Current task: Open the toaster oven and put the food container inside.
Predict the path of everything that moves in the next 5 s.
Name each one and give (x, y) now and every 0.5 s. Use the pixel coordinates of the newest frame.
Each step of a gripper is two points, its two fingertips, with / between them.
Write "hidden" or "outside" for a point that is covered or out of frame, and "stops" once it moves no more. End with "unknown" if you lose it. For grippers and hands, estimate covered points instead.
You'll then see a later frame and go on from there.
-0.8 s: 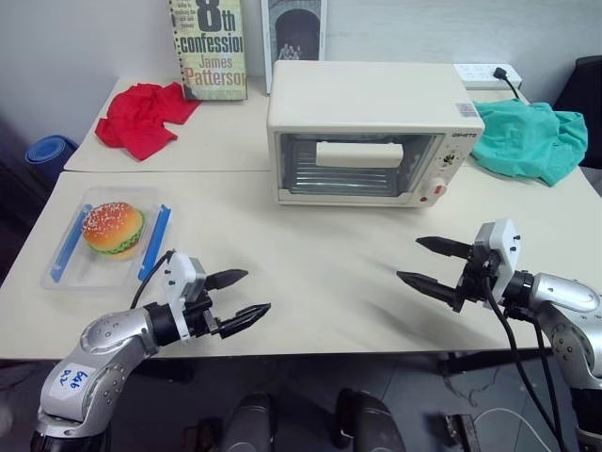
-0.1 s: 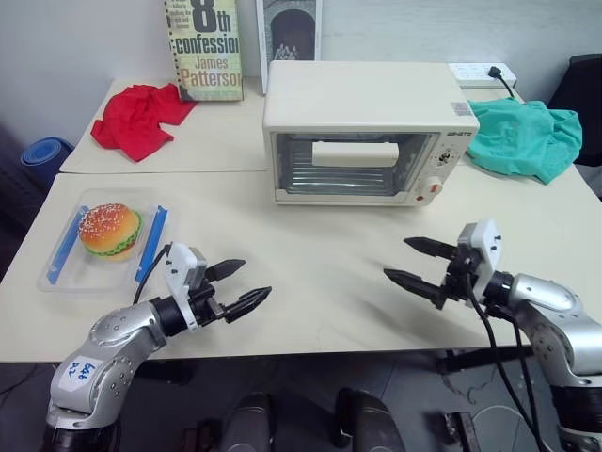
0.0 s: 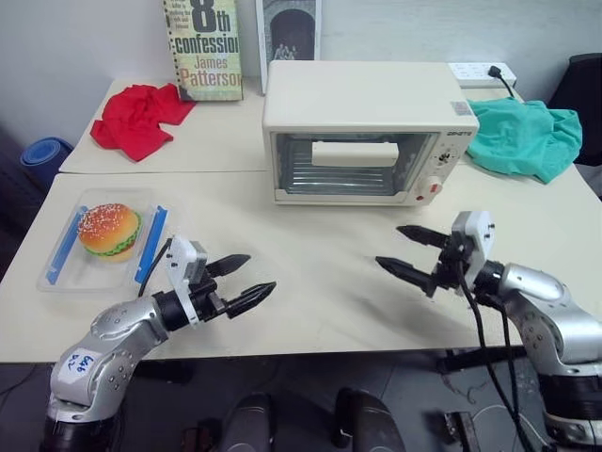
glass toaster oven door: (349, 168) (348, 168) (349, 175) (349, 184) (351, 195) (354, 206) (343, 229) (336, 234) stops
clear food container with blue clips: (105, 242) (103, 242) (101, 242) (98, 244) (101, 242) (104, 241) (100, 241) (93, 245) (93, 245) (92, 245) (88, 248)
toy hamburger: (110, 231) (108, 231) (106, 231) (103, 233) (106, 231) (110, 230) (106, 231) (98, 234) (99, 233) (98, 234) (94, 237)
left gripper: (251, 256)/(277, 283) (261, 193)/(280, 236) (274, 157)/(289, 190) (293, 139)/(299, 152) (294, 162)/(301, 170) (296, 185)/(302, 189) (289, 231)/(293, 235) (224, 231)/(245, 252) (83, 297)/(128, 296) (54, 292)/(67, 314) (80, 283)/(75, 311)
right gripper: (396, 228)/(375, 258) (393, 176)/(370, 200) (389, 175)/(365, 201) (384, 189)/(361, 218) (401, 215)/(380, 247) (418, 241)/(399, 275) (416, 237)/(404, 283) (369, 213)/(366, 261) (324, 204)/(333, 251) (314, 208)/(327, 254) (323, 213)/(332, 261)

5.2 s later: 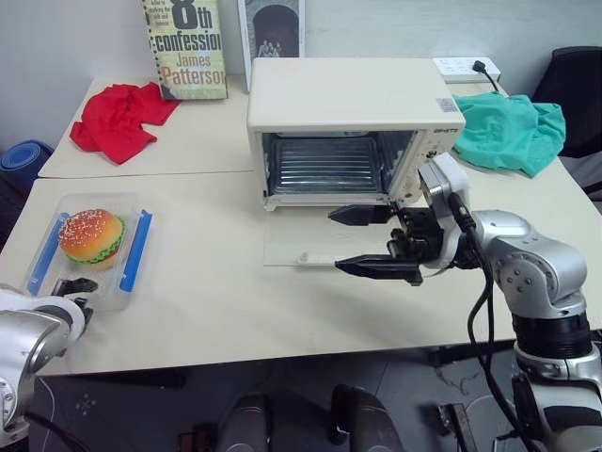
clear food container with blue clips: (86, 250) (104, 236) (131, 220) (214, 219) (312, 218) (325, 216) (321, 222) (328, 216) (328, 184) (323, 156) (322, 155)
toy hamburger: (91, 238) (110, 225) (148, 205) (232, 210) (327, 212) (340, 213) (337, 221) (343, 215) (345, 179) (334, 145) (334, 146)
left gripper: (97, 284)/(92, 306) (83, 283)/(85, 292) (99, 249)/(103, 260) (173, 235)/(172, 244) (262, 223)/(261, 231) (271, 202)/(271, 210) (267, 180)/(268, 187) (271, 256)/(273, 260) (305, 225)/(307, 229) (290, 180)/(292, 185) (223, 191)/(241, 216)
right gripper: (328, 216)/(335, 264) (337, 217)/(340, 265) (375, 228)/(375, 271) (412, 238)/(406, 280) (446, 249)/(435, 292) (433, 248)/(424, 280) (416, 249)/(409, 266) (359, 263)/(357, 267) (354, 218)/(352, 222) (343, 182)/(341, 186) (373, 267)/(372, 271)

